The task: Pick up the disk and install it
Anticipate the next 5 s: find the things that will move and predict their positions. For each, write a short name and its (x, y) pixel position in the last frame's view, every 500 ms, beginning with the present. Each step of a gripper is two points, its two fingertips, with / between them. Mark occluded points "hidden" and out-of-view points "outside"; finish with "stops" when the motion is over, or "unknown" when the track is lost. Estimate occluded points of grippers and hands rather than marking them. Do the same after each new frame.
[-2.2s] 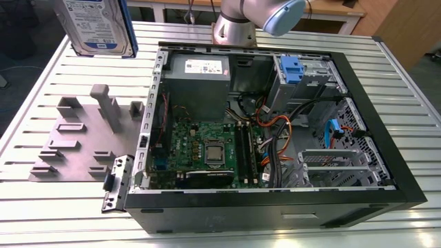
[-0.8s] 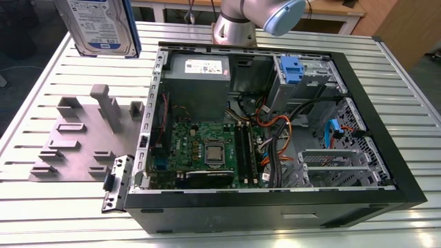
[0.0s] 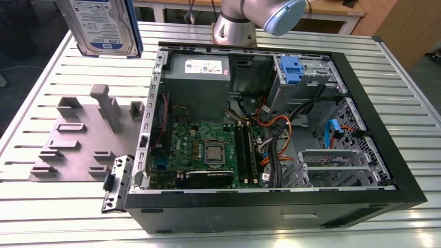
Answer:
hard disk in blue caddy: (96, 11) (97, 11) (99, 11) (100, 11) (101, 11) (102, 11) (104, 11) (107, 11) (110, 12) stops

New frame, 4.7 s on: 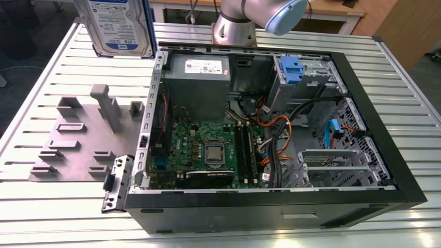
hard disk in blue caddy: (112, 12) (114, 12) (115, 12) (117, 12) (118, 12) (119, 12) (120, 12) (122, 12) (123, 12) stops

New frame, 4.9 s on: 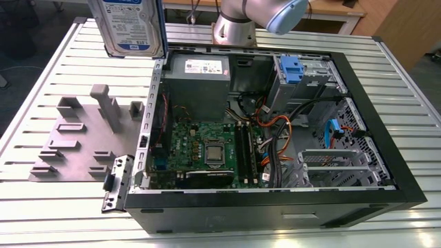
hard disk in blue caddy: (125, 12) (127, 12) (128, 12) (130, 12) (133, 12) (135, 12) (137, 12) (138, 12) (140, 12) (141, 12) (144, 13)

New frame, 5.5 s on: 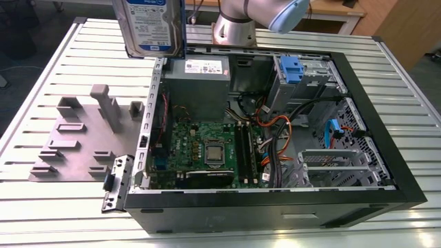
hard disk in blue caddy: (148, 13) (155, 13) (161, 13) (165, 14) (168, 14) (170, 14) (172, 14) (174, 14) (176, 14) stops

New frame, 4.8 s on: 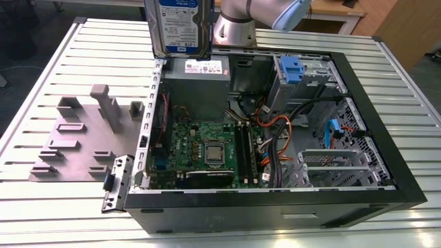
hard disk in blue caddy: (179, 14) (179, 16) (179, 17) (178, 18) (178, 19) (178, 20) (178, 21) (178, 22) (178, 23) (178, 24) (177, 27)
gripper: outside outside outside/(179, 1) outside/(179, 2) outside/(179, 4) outside/(179, 5) outside/(179, 6) outside/(178, 6) outside/(178, 6) outside/(178, 8) (179, 2)/(178, 11)

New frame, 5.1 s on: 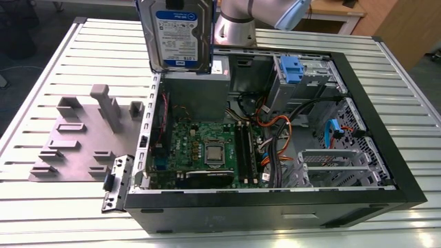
hard disk in blue caddy: (177, 28) (177, 31) (176, 34) (176, 37) (176, 38) (176, 40) (176, 41) (176, 43) (184, 43) (192, 44) (200, 44)
gripper: (179, 3)/(178, 12) (179, 6)/(178, 15) (179, 8)/(178, 18) (179, 10)/(177, 21) (179, 13)/(177, 23) (178, 15)/(177, 26) (178, 16)/(177, 27) (180, 16)/(178, 27) (187, 16)/(186, 27) (196, 17)/(195, 27) (203, 17)/(203, 28)

